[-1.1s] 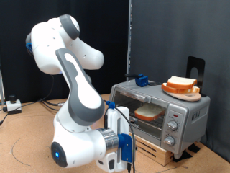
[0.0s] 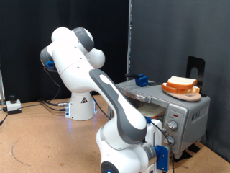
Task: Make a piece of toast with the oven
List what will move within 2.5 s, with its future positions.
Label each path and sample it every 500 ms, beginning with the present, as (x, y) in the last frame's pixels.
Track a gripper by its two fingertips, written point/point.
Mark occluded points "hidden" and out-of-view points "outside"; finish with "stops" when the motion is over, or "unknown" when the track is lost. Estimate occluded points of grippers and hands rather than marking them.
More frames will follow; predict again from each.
gripper: (163, 153)/(164, 133) (168, 153)/(169, 132) (170, 147)/(170, 137) (170, 144)/(170, 141) stops

